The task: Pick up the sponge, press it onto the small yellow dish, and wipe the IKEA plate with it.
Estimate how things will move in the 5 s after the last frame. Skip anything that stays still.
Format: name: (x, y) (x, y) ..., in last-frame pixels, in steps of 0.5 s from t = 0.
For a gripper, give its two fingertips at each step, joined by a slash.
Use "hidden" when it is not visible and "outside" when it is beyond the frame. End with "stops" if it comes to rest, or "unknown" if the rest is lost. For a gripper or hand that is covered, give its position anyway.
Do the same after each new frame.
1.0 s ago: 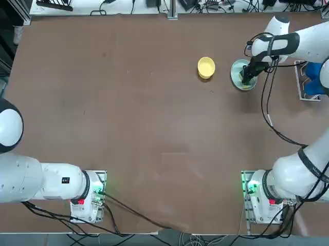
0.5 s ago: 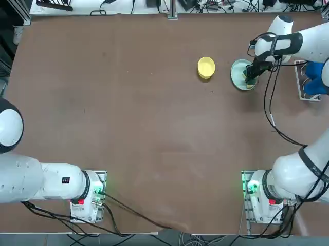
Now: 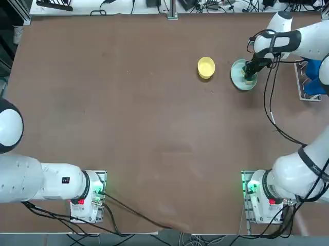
green and yellow sponge: (247, 75) (244, 73) (241, 73) (244, 68) (230, 74) (216, 81) (210, 91) (207, 101) (207, 105) stops
right gripper: (245, 76)/(250, 75) (242, 75)/(247, 73) (239, 75)/(244, 74) (242, 70)/(247, 68) (227, 77)/(233, 75) (213, 83)/(220, 83) (206, 92)/(214, 92) (203, 101)/(210, 101) (203, 105)/(211, 105) (202, 105)/(214, 105) (205, 85)/(218, 87)

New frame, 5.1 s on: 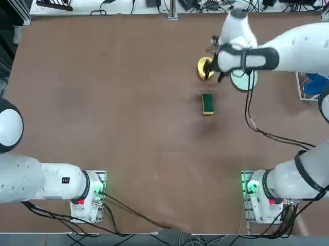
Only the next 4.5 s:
right gripper: (206, 79)/(219, 82) (224, 52)/(238, 55) (242, 25)/(258, 28) outside outside outside outside outside outside outside

